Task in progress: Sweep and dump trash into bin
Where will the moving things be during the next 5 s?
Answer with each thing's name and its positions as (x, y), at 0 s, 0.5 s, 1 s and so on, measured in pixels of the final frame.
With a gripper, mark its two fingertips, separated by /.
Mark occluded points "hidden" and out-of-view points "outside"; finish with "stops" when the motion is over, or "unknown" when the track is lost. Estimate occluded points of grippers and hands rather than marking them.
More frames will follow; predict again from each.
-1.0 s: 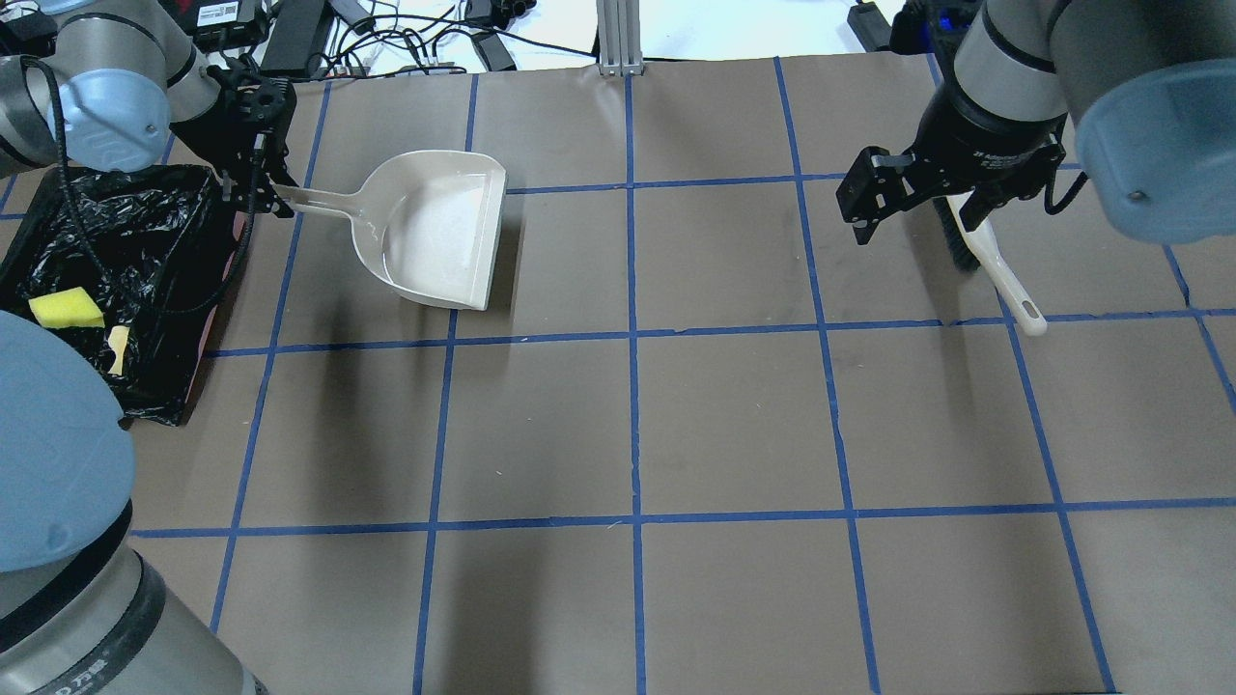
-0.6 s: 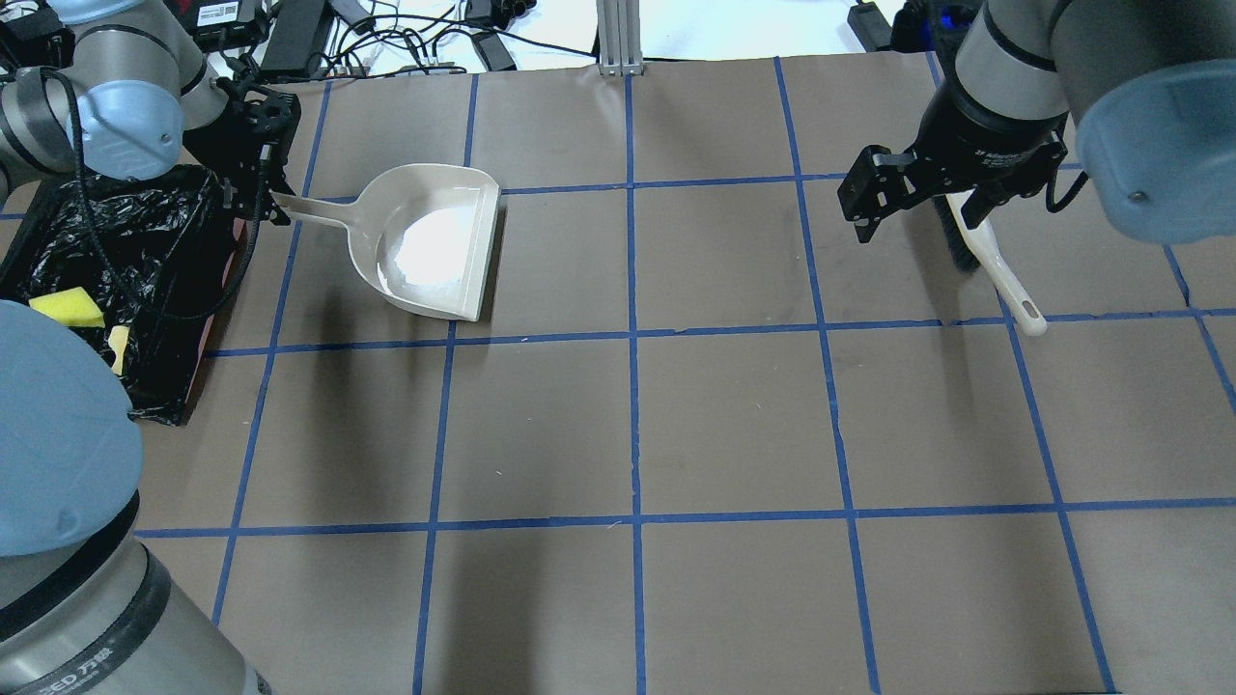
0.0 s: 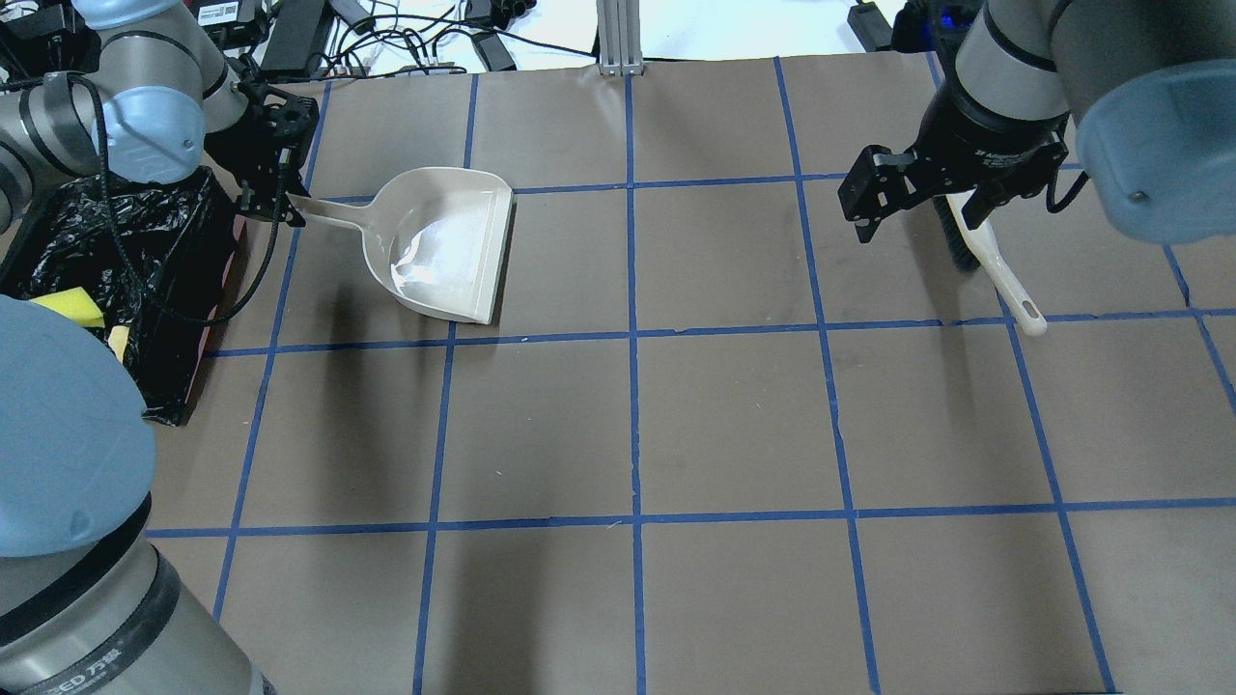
robot's left gripper: (306, 205)/(300, 225) (312, 207)/(306, 228) (306, 177)/(294, 226) (296, 139)/(290, 198) (317, 101)/(354, 164) (296, 143)/(388, 168) (268, 189)/(372, 188) (227, 191)/(334, 189) (214, 187)/(323, 184) stops

